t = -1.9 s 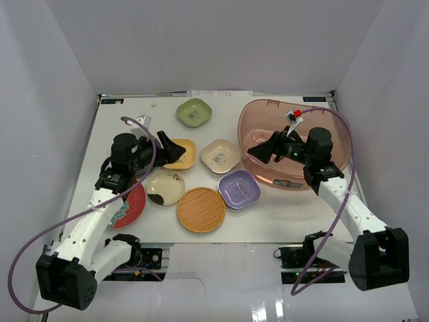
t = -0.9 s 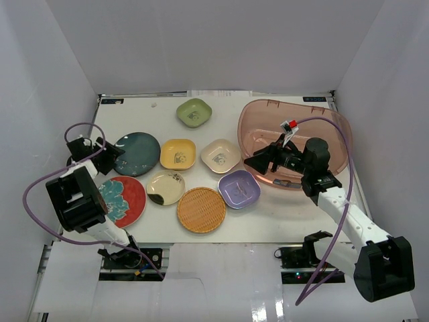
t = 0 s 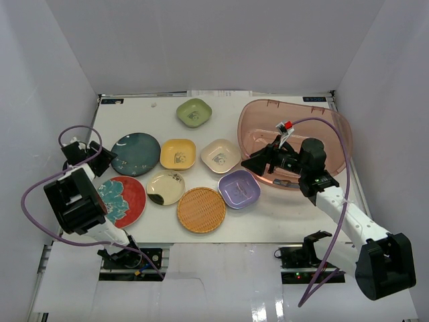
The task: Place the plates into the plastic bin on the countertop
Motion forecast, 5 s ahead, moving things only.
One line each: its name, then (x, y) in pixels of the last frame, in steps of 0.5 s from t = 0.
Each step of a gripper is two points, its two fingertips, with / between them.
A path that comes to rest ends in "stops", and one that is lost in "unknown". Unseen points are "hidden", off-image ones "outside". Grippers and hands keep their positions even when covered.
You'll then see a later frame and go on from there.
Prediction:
dark teal round plate: (136, 154) (138, 151) (133, 145) (157, 134) (186, 137) (215, 138) (281, 135) (290, 150) (286, 151) stops
robot's left gripper: (107, 165)/(115, 154) (118, 162)/(120, 159) (116, 156)/(116, 155) (125, 130)/(126, 130) (164, 139)/(165, 139) (180, 147)/(183, 143) (206, 161)/(214, 171) (192, 161)/(206, 172) (189, 159)/(205, 169) (177, 153)/(197, 159) (138, 128)/(161, 131)
robot's right gripper: (241, 162)/(250, 155) (240, 163)/(248, 156) (222, 171)/(231, 164) (197, 154)/(208, 149) (202, 139)/(215, 136) (221, 137)/(222, 137) (312, 122)/(313, 123) (300, 152)/(302, 153) (295, 137)/(312, 148) (254, 125)/(273, 127) (166, 195)/(178, 193)

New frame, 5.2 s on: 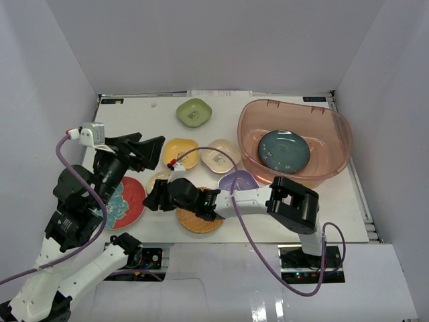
red plate with teal flower: (121, 203) (121, 203) (120, 203) (123, 201) (165, 169) (262, 112) (289, 138) (283, 148) (286, 151) stops
robot's left gripper: (142, 132)/(164, 136) (154, 148)/(173, 154) (161, 155)/(180, 161) (159, 151)/(178, 157) (137, 136)/(158, 143) (165, 150)/(185, 151) (167, 177)/(186, 174) (172, 212)/(189, 207) (173, 222)/(189, 215) (176, 219)/(188, 213) (183, 216)/(185, 215)
robot's right gripper: (144, 201)/(156, 200) (138, 210)/(148, 210) (136, 204)/(142, 205) (140, 201)/(141, 201) (178, 158)/(179, 158) (298, 119)/(298, 119) (305, 148)/(306, 149) (300, 152)/(301, 154) (300, 149)/(314, 161) (299, 140)/(317, 150) (273, 138)/(292, 143)

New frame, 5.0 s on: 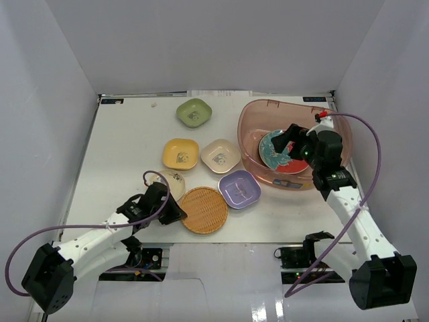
woven wicker plate: (203, 210) (197, 210) (200, 194) (205, 190) (229, 176) (258, 163) (285, 151) stops
cream round plate with dark patch: (166, 187) (166, 187) (166, 187) (166, 187) (166, 187) (166, 187) (166, 187) (169, 188) (174, 190) (197, 174) (223, 156)
purple square dish: (239, 189) (247, 195) stops
robot's left gripper: (183, 216)/(185, 215) (179, 209)/(180, 208) (181, 196)/(182, 195) (182, 191)/(185, 190) (157, 199)/(173, 188) (148, 216)/(164, 202) (147, 210)/(160, 196) (154, 201)/(157, 198) (156, 197)/(156, 197) (177, 186)/(177, 186) (187, 183)/(192, 182)
robot's right gripper: (273, 139)/(292, 143) (234, 186)/(248, 181) (225, 199)/(236, 191) (223, 188)/(223, 188) (291, 125)/(292, 126) (299, 147)/(300, 148) (290, 152)/(303, 161) (295, 141)/(311, 151) (234, 158)/(250, 156) (213, 179)/(229, 174) (226, 165)/(226, 165)

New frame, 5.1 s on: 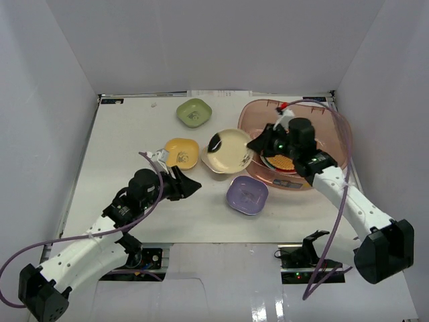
cream round plate with dark patch: (230, 151) (282, 136) (287, 149) stops
beige square dish: (221, 156) (221, 156) (221, 156) (221, 156) (221, 156) (220, 157) (219, 152) (240, 140) (288, 143) (288, 145) (288, 147)
purple square dish: (247, 195) (247, 195) (247, 196) (234, 197) (210, 196) (190, 184) (180, 168) (197, 155) (230, 145) (250, 127) (271, 118)
robot's left gripper: (192, 186)/(200, 185) (210, 200)/(221, 200) (222, 200)/(231, 201) (222, 198)/(222, 198) (191, 199)/(191, 199) (163, 185)/(163, 185) (160, 176)/(160, 176) (174, 158)/(174, 158) (208, 147)/(208, 147) (220, 131)/(220, 131) (249, 119)/(249, 119)
robot's right gripper: (248, 145)/(248, 145) (310, 140)/(310, 140) (300, 149)/(310, 156) (270, 132)/(281, 132) (213, 156)/(223, 147) (209, 174)/(218, 165) (210, 174)/(210, 173) (231, 125)/(231, 124) (272, 142)/(272, 142) (269, 138)/(285, 138) (331, 111)/(331, 111)

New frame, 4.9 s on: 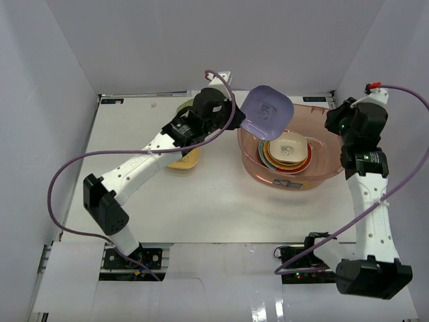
purple square dish: (266, 113) (286, 133) (294, 142) (293, 141) (288, 146) stops
green square dish: (194, 113) (194, 113) (194, 113) (194, 113) (194, 113) (194, 113) (194, 113) (194, 112) (194, 112) (194, 112) (231, 109)
yellow square dish: (181, 154) (181, 154) (181, 154) (181, 154) (181, 154) (181, 154) (181, 154) (179, 155) (173, 159) (167, 158) (174, 155)
robot's left gripper: (244, 116)/(244, 116) (269, 139)/(269, 139) (274, 142)/(274, 142) (272, 141)/(275, 141) (262, 131)/(278, 133) (159, 146)/(171, 140) (154, 165)/(165, 156) (162, 167)/(165, 164) (159, 177)/(159, 177) (150, 168)/(150, 168) (160, 164)/(160, 164)
robot's right gripper: (328, 112)/(329, 112) (324, 122)/(325, 122) (317, 129)/(318, 130) (311, 135)/(312, 135) (305, 135)/(307, 135) (246, 137)/(249, 136) (189, 119)/(198, 113) (181, 128)/(191, 117) (184, 131)/(192, 123) (182, 128)/(182, 127) (229, 97)/(229, 97)

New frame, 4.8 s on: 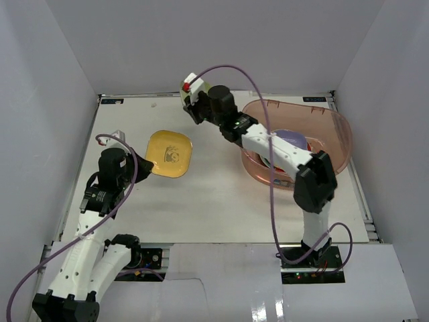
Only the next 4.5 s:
green square dish: (198, 97) (267, 122) (294, 140) (289, 144) stops
yellow square dish: (169, 154) (180, 157) (193, 160) (222, 153) (269, 136) (283, 136) (293, 139) (289, 144) stops
robot's left gripper: (152, 163)/(152, 163) (167, 164)/(167, 164) (176, 166)/(176, 166) (201, 158)/(201, 158) (250, 137)/(250, 137) (263, 142)/(263, 142) (272, 143)/(272, 143) (265, 144)/(282, 140) (247, 131)/(270, 133) (169, 144)/(189, 149)
robot's right gripper: (185, 107)/(185, 107) (266, 126)/(267, 126) (274, 139)/(275, 139) (270, 132)/(284, 130) (306, 111)/(306, 111) (296, 128)/(297, 128) (297, 132)/(298, 132) (295, 133)/(299, 133) (291, 136)/(314, 133) (310, 150)/(336, 150)

